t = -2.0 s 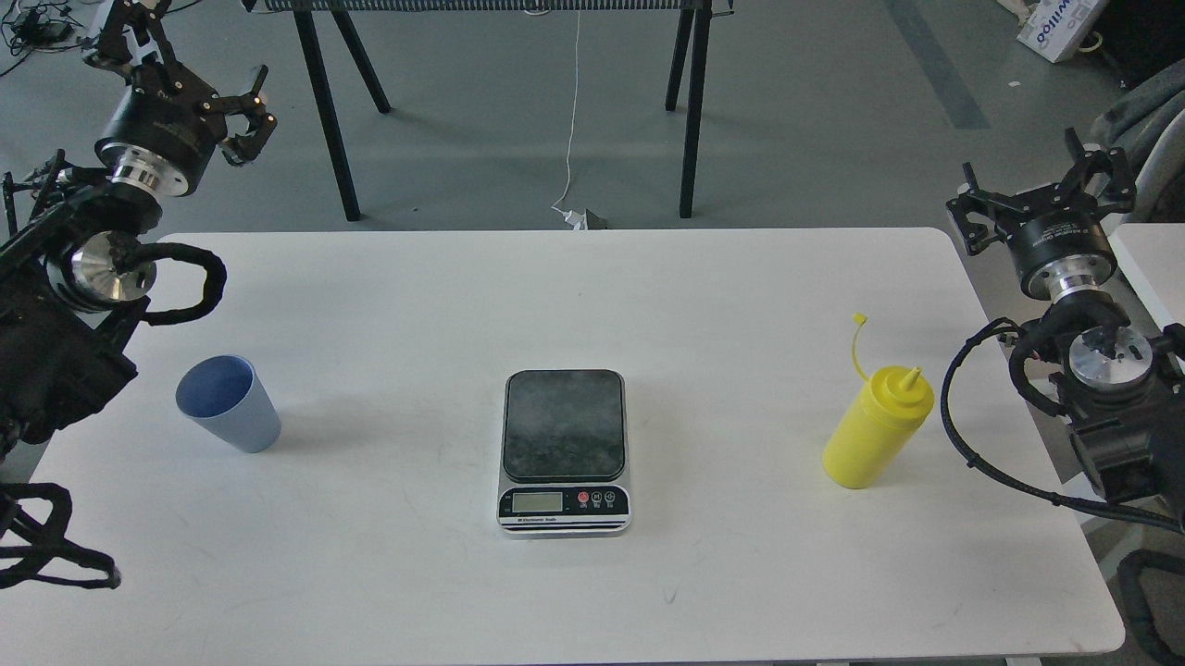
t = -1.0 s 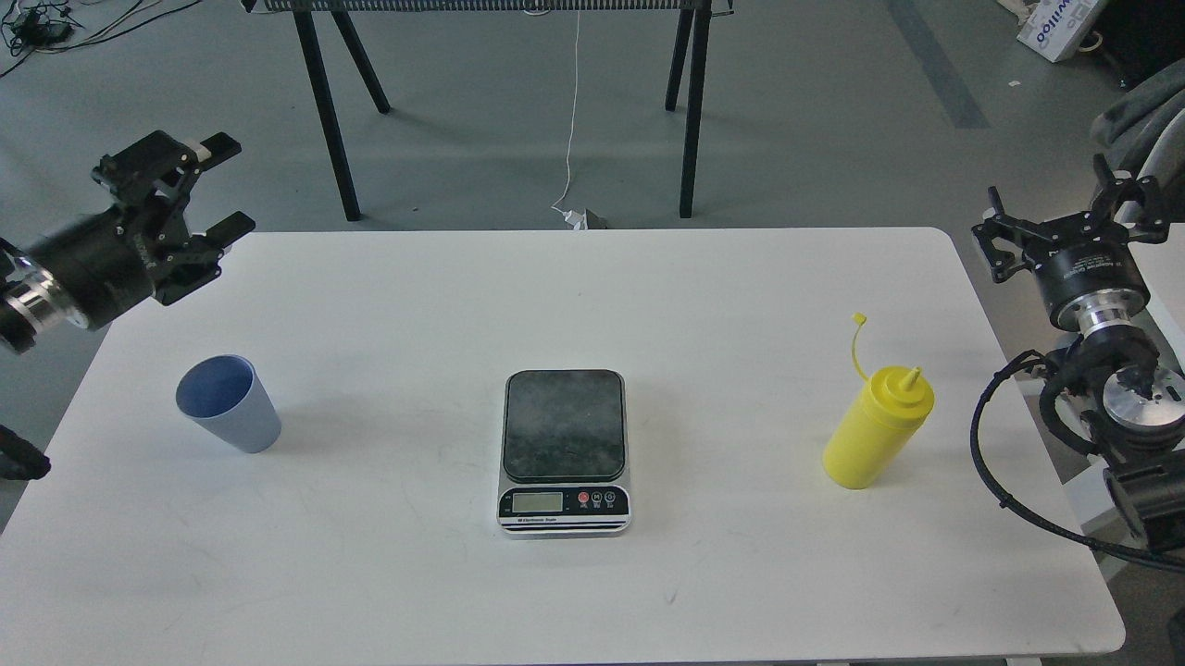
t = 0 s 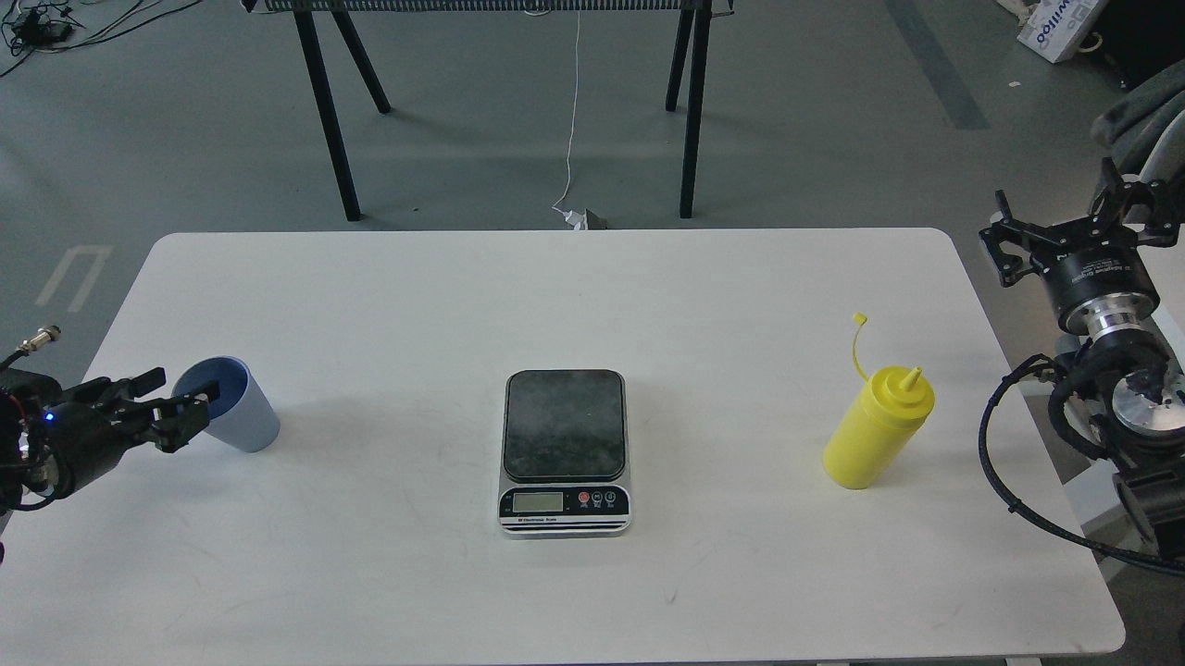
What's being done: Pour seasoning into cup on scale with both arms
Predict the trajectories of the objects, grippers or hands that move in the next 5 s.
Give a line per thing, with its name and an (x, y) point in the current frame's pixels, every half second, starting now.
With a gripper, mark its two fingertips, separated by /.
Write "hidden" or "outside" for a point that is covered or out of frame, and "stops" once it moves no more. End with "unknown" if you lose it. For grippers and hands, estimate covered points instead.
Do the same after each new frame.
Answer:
blue plastic cup: (226, 403) (228, 377) (298, 298) (552, 351) (549, 389) (566, 397) (572, 390) stops
robot's left gripper: (208, 387)/(181, 379) (206, 369)/(203, 368) (284, 282)/(282, 281) (546, 332)/(544, 329) (547, 378)/(543, 373) (557, 391)/(537, 362) (622, 205)/(575, 202) outside/(471, 1) outside/(402, 28) outside/(394, 28) outside/(391, 39)
robot's right gripper: (1109, 162)/(1009, 190) (1113, 161)/(1012, 190) (1123, 168)/(1022, 197) outside/(1081, 193) outside/(1090, 198) outside/(1090, 198) outside/(1096, 205) (1142, 316)/(1043, 348) (1020, 470)/(937, 496) (964, 449)/(886, 480) (902, 450)/(831, 479)

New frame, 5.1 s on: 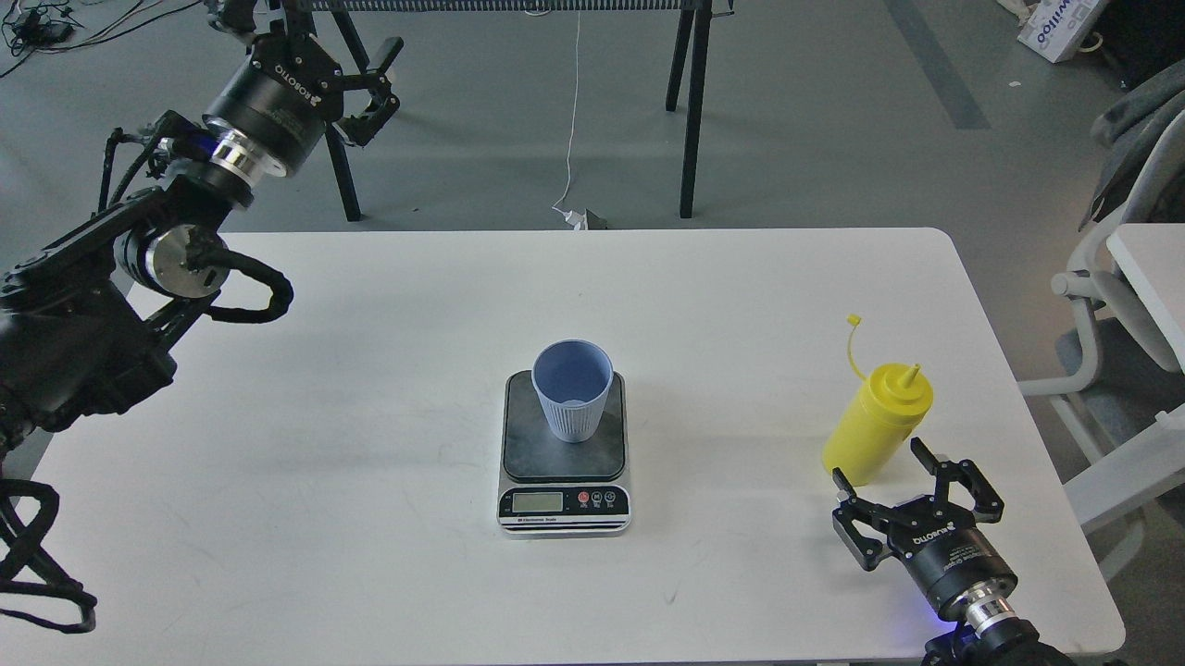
yellow squeeze bottle: (878, 422) (877, 413) (873, 403) (867, 381) (824, 244) (675, 185) (646, 181) (630, 159) (601, 183) (571, 200) (561, 214)
robot's left gripper: outside/(391, 42) outside/(391, 49) outside/(391, 49) outside/(391, 47) outside/(387, 44) outside/(353, 26) outside/(345, 17) outside/(339, 10) outside/(328, 9) outside/(320, 2) outside
robot's right gripper: (912, 443)/(840, 470) (919, 402)/(846, 422) (887, 364)/(832, 379) (876, 356)/(837, 367) (812, 172)/(772, 195) (646, 134)/(626, 179) (595, 154)/(598, 192) (570, 161)/(592, 183) (548, 205)/(577, 210) (531, 232)/(561, 223) (528, 247)/(552, 238)

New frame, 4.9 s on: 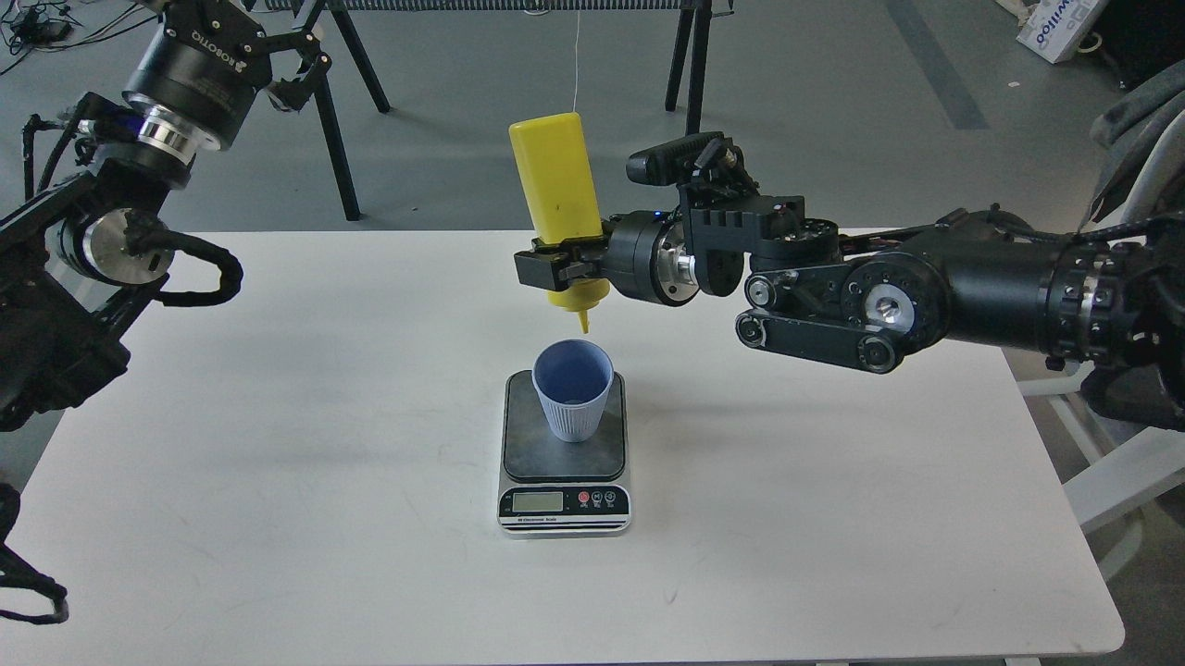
yellow squeeze bottle: (561, 213) (594, 195) (732, 123) (811, 232) (890, 340) (909, 413) (900, 428) (890, 443) stops
robot's left gripper: outside outside outside outside outside outside outside outside outside outside (171, 7)/(268, 75)
robot's right gripper: (526, 244)/(551, 236) (537, 238)/(561, 230) (724, 90)/(740, 106) (873, 155)/(857, 185) (918, 283)/(888, 297) (888, 385)/(858, 395) (902, 383)/(832, 405) (920, 434)/(846, 460) (1029, 475)/(950, 509) outside/(1106, 250) (1076, 58)/(981, 111)

